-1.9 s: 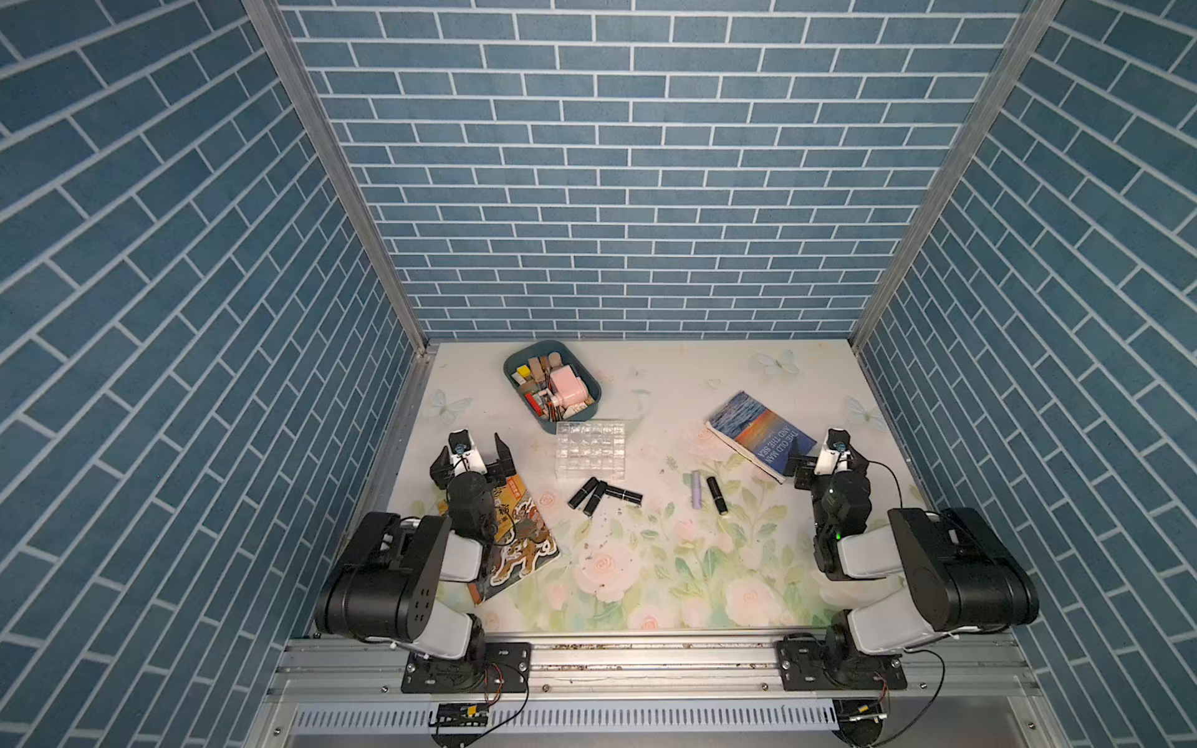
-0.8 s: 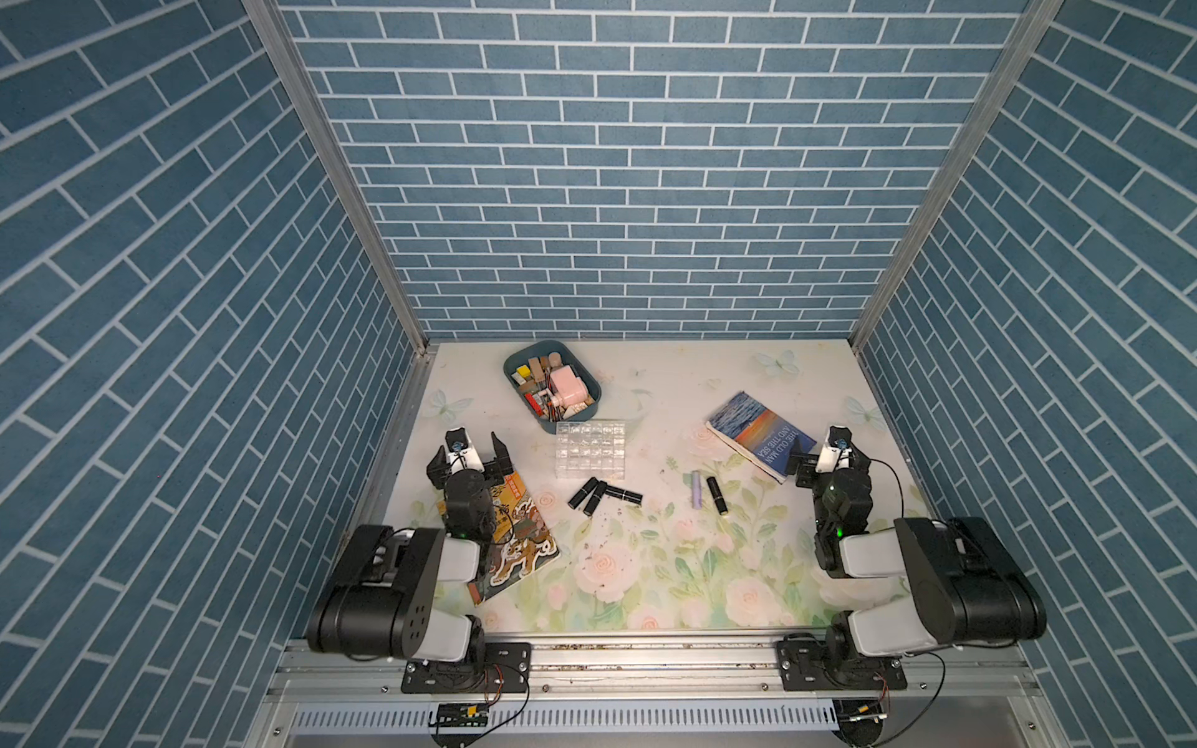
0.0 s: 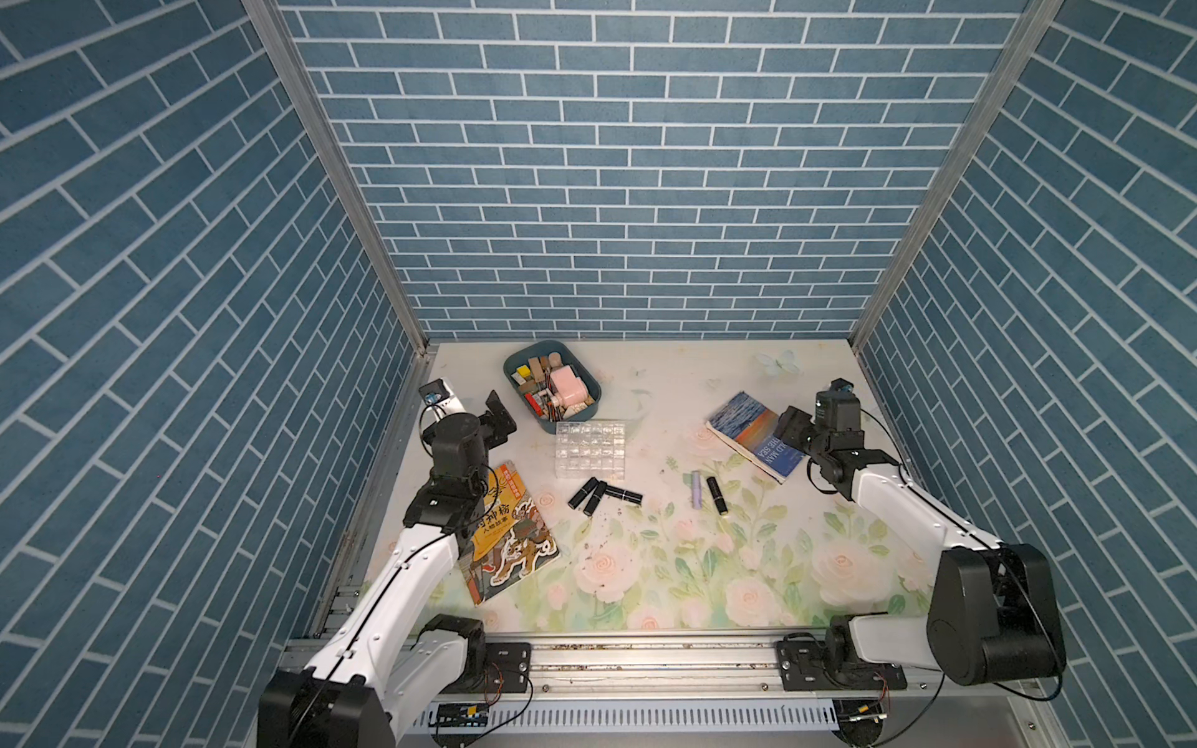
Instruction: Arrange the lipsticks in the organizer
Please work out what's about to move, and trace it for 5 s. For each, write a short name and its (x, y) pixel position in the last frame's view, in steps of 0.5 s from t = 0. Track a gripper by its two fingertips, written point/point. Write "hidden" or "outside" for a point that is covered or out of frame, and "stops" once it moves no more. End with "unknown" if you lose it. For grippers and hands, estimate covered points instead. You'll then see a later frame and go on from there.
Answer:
lavender lipstick: (696, 488) (696, 488) (696, 488) (696, 488) (696, 488) (696, 488) (696, 488) (673, 470) (636, 457) (612, 450) (607, 446)
robot's left gripper: (450, 413)/(494, 394) (505, 452)/(549, 442) (531, 472)/(569, 465) (568, 457)/(606, 453) (566, 451)/(605, 446) (566, 451)/(605, 446) (564, 452)/(604, 446) (562, 459)/(600, 454) (598, 478)/(620, 479) (609, 469)/(622, 470) (610, 463)/(615, 463)
robot's right gripper: (781, 417)/(814, 433) (663, 449)/(700, 442) (654, 465)/(680, 459) (696, 465)/(717, 467) (682, 474)/(701, 474) (685, 475)/(701, 476) (689, 476)/(698, 477) (671, 457)/(679, 458) (624, 423)/(631, 423) (603, 425)/(609, 425) (597, 425)/(603, 425)

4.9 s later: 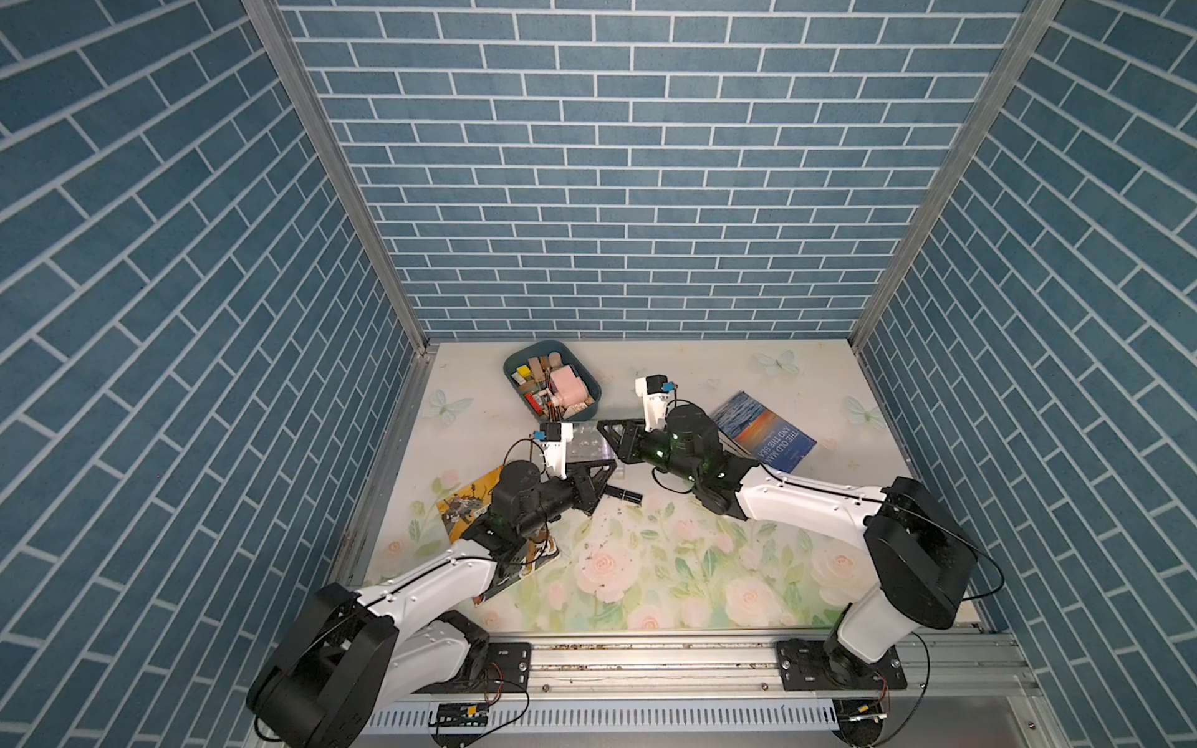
lavender lipstick: (608, 447) (602, 444) (600, 440) (602, 445) (604, 432) hidden hidden hidden hidden hidden (563, 428)
robot's left gripper: (611, 464)/(616, 464) (605, 456)/(611, 457) (600, 455)/(607, 458) (600, 458)/(607, 462) (565, 436)/(601, 442) (507, 443)/(528, 435) (511, 452)/(530, 443) stops
robot's right gripper: (598, 426)/(603, 426) (591, 424)/(603, 425) (597, 413)/(609, 413) (596, 432)/(603, 431) (598, 419)/(604, 419) (576, 422)/(584, 420) (558, 408)/(566, 405) (559, 415)/(566, 413) (557, 421)/(565, 419) (549, 424)/(571, 416) (594, 411)/(626, 404)

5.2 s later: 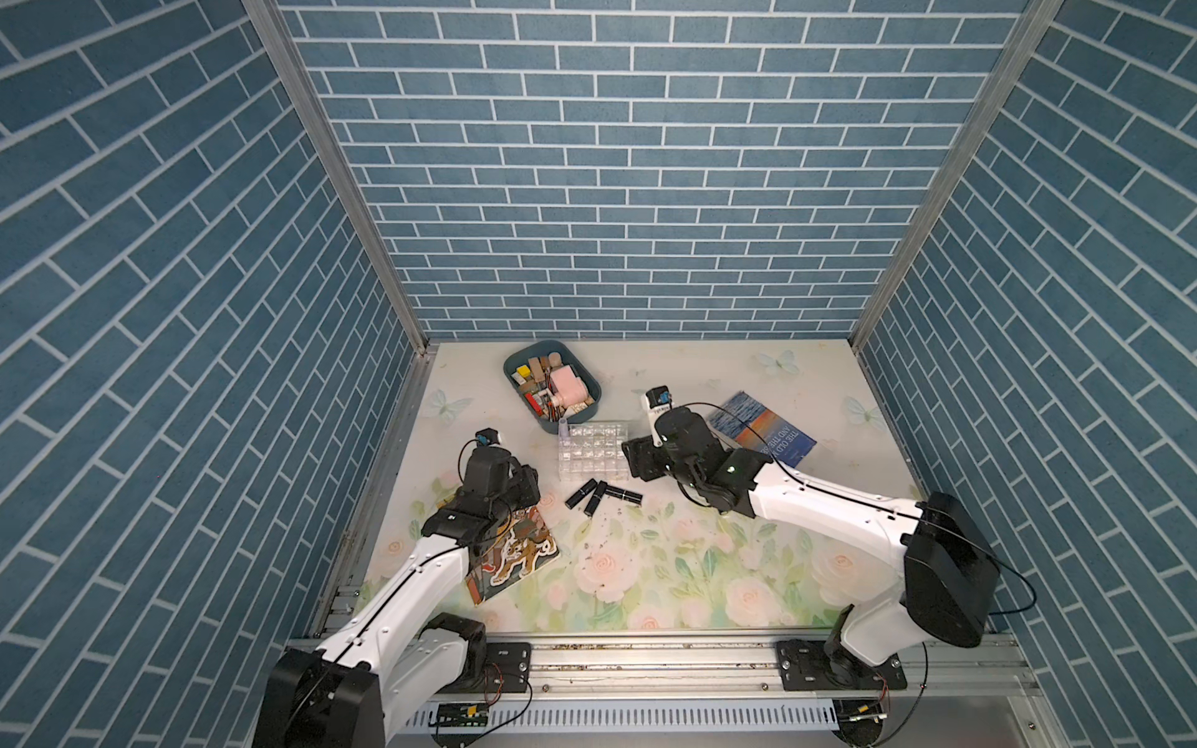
black lipstick: (716, 494) (716, 494) (716, 494) (705, 490) (678, 480) (651, 470) (637, 464) (633, 460) (631, 458) (634, 456) (614, 448)
robot's left gripper: (517, 479)/(537, 473) (547, 494)/(567, 490) (551, 475)/(572, 471) (557, 470)/(578, 466) (562, 470)/(584, 466) (601, 475)/(623, 474) (625, 475)/(640, 476) (635, 474)/(641, 474) (632, 471)/(638, 475) (634, 472)/(640, 477) (612, 453)/(632, 461)
robot's right gripper: (623, 444)/(653, 436) (671, 480)/(687, 478) (703, 476)/(732, 477) (706, 487)/(730, 488) (705, 481)/(714, 481) (649, 448)/(657, 449) (628, 442)/(635, 443) (623, 439)/(631, 440) (638, 418)/(657, 425) (629, 437)/(640, 439) (632, 426)/(638, 427)

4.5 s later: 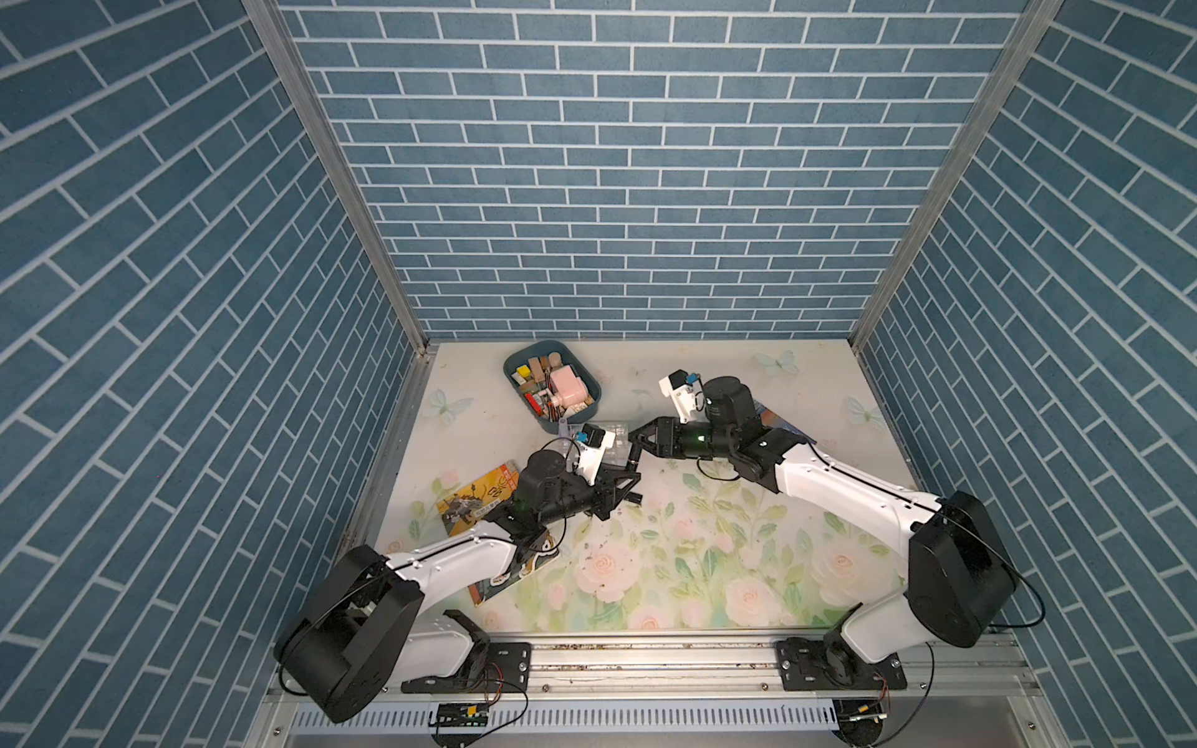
black lipstick: (634, 456) (614, 448) (594, 439) (574, 430) (574, 432) hidden (574, 428) (574, 428) (574, 428) (572, 423) hidden
robot's left gripper: (634, 472)/(640, 477) (612, 453)/(633, 461) (513, 461)/(541, 452) (509, 471)/(535, 460) (510, 470)/(535, 459) (510, 468)/(535, 457) (531, 472)/(555, 467) (558, 482)/(583, 482) (563, 493)/(587, 496) (571, 499)/(582, 501) (588, 458)/(598, 460)
robot's right gripper: (629, 437)/(640, 439) (632, 426)/(638, 428) (598, 410)/(607, 410) (574, 402)/(583, 401) (574, 406)/(583, 406) (570, 413)/(587, 410) (622, 400)/(640, 401) (638, 438)/(654, 439) stops

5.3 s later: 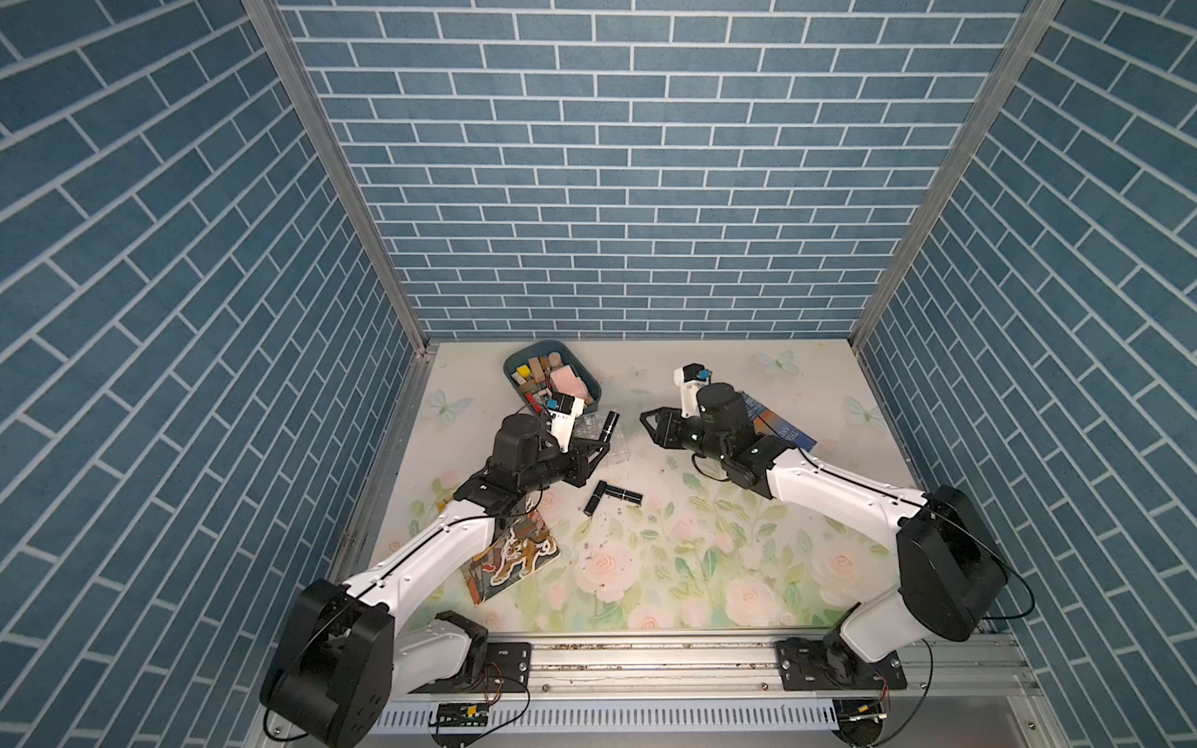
black lipstick: (608, 428) (616, 426) (620, 426) (617, 428) (616, 422) (616, 416) (601, 417) (587, 418) (584, 421) hidden (582, 428)
robot's left gripper: (600, 444)/(608, 446) (617, 436)/(620, 442) (612, 440)/(617, 445) (610, 447)/(616, 451) (608, 444)/(614, 448) (599, 439)/(614, 446) (528, 446)/(555, 440) (523, 453)/(547, 445) (523, 453)/(547, 444) (524, 453)/(548, 444) (525, 460)/(551, 453)
robot's right gripper: (641, 417)/(655, 419) (619, 415)/(633, 413) (632, 412)/(646, 412) (602, 412)/(616, 410) (611, 418)/(625, 418) (609, 415)/(615, 416) (591, 399)/(600, 397) (579, 397)/(587, 395) (578, 408)/(586, 405) (579, 414)/(588, 412) (583, 417)/(599, 414)

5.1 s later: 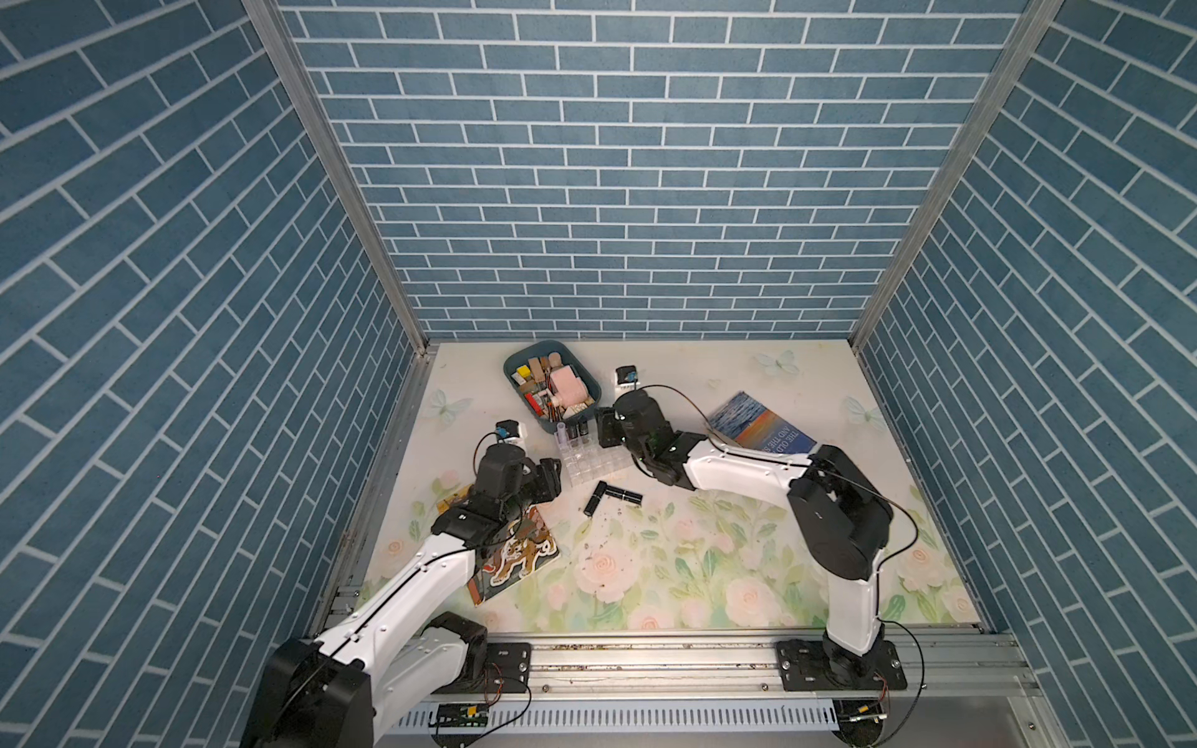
black lipstick: (595, 497) hidden hidden hidden hidden (606, 446) (606, 443) (608, 441) (614, 423) (606, 416) (598, 420)
robot's left gripper: (534, 468)/(560, 463) (576, 502)/(602, 505) (581, 495)/(600, 500) (586, 500)/(595, 503) (596, 467)/(605, 471) (601, 444)/(611, 449) (601, 447)/(610, 452) (601, 449)/(611, 454) (537, 426)/(569, 425) (534, 463)/(560, 452) (537, 465)/(559, 454)
robot's right gripper: (595, 410)/(613, 408) (656, 417)/(672, 419) (654, 418)/(670, 420) (654, 418)/(669, 420) (633, 426)/(653, 427) (611, 420)/(632, 420) (602, 425)/(615, 425) (600, 431)/(609, 432) (623, 403)/(631, 403) (606, 403)/(614, 402) (591, 397)/(600, 396)

